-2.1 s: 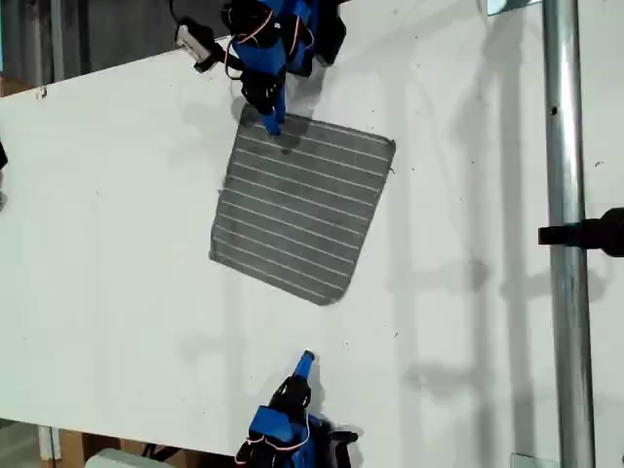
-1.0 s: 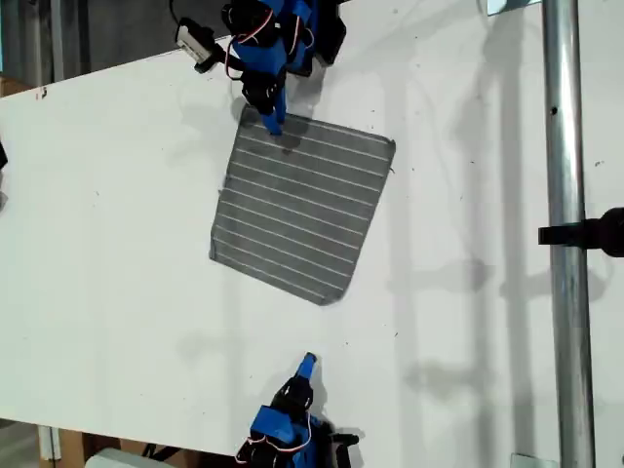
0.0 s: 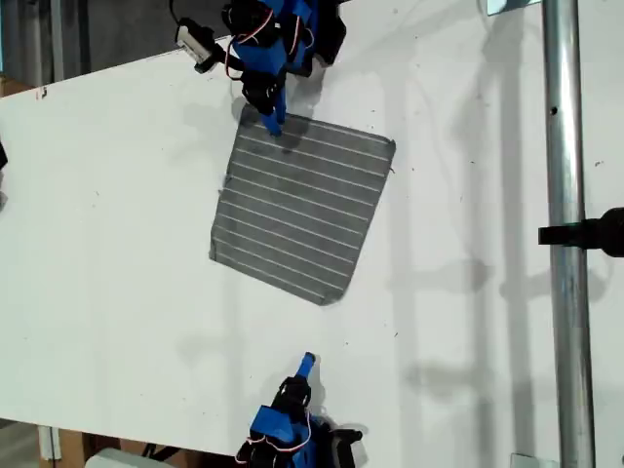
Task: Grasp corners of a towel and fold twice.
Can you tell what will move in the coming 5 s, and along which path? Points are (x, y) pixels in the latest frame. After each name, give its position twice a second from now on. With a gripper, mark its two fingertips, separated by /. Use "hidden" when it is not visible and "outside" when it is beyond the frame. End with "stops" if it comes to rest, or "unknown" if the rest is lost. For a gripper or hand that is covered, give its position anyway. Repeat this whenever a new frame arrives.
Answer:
robot's left gripper: (309, 359)/(311, 356) (307, 359)/(307, 356) (309, 360)/(309, 359) (309, 360)/(309, 359) (309, 360)/(309, 359) (309, 360)/(309, 359) (309, 360)/(309, 359) (309, 360)/(309, 359) (309, 360)/(309, 359) (309, 359)/(309, 359) (289, 354)/(289, 354)
robot's right gripper: (280, 121)/(284, 113) (280, 121)/(285, 113) (267, 140)/(273, 131) (279, 147)/(279, 147) (335, 158)/(333, 156) (342, 134)/(320, 100) (356, 127)/(342, 94) (358, 144)/(353, 130) (359, 158)/(357, 152) (356, 162)/(356, 161) (354, 163)/(354, 163)

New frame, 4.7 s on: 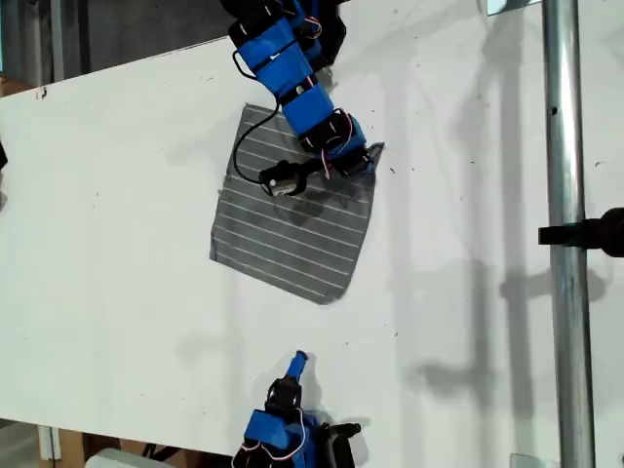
gray striped towel: (295, 203) (294, 204) (293, 204) (292, 204) (292, 204) (288, 205) (292, 209) (296, 212) (280, 202) (266, 197) (261, 197)
robot's left gripper: (302, 355)/(302, 355) (287, 338)/(287, 338) (291, 313)/(314, 299) (314, 306)/(340, 294) (317, 298)/(340, 285) (314, 297)/(316, 297) (315, 305)/(316, 305) (300, 301)/(301, 301) (251, 268)/(251, 268) (215, 255)/(216, 254) (224, 264)/(224, 263)
robot's right gripper: (356, 162)/(356, 162) (351, 164)/(350, 164) (347, 163)/(347, 162) (346, 164)/(346, 164) (347, 165)/(347, 165) (347, 169)/(347, 169) (368, 188)/(367, 187) (345, 173)/(344, 173) (284, 128)/(284, 128) (233, 115)/(233, 115) (267, 130)/(267, 130)

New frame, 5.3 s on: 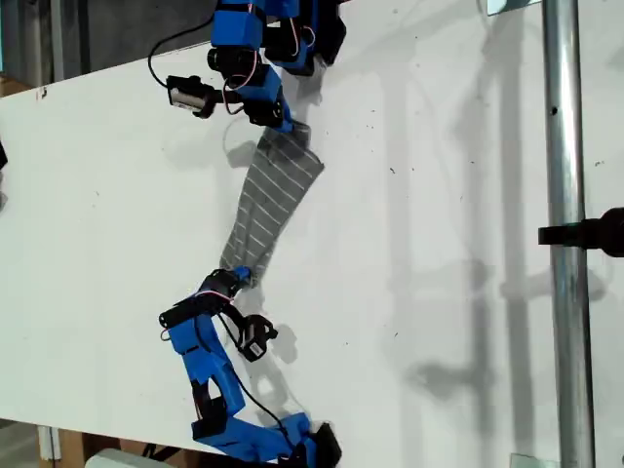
gray striped towel: (269, 199) (265, 203) (265, 205) (263, 212) (262, 215) (275, 200) (283, 197) (278, 213) (277, 218) stops
robot's left gripper: (240, 281)/(245, 275) (231, 292)/(242, 279) (257, 329)/(275, 318) (275, 337)/(293, 327) (272, 350)/(289, 341) (271, 353)/(287, 346) (272, 350)/(287, 343) (272, 349)/(287, 342) (274, 346)/(288, 339) (280, 348)/(287, 344) (293, 344)/(296, 343)
robot's right gripper: (285, 128)/(285, 127) (286, 107)/(290, 77) (295, 124)/(302, 89) (292, 114)/(300, 74) (280, 153)/(287, 133) (293, 132)/(293, 131) (273, 158)/(274, 157) (259, 210)/(260, 210) (215, 219)/(227, 196) (240, 161)/(252, 135) (267, 137)/(274, 122)

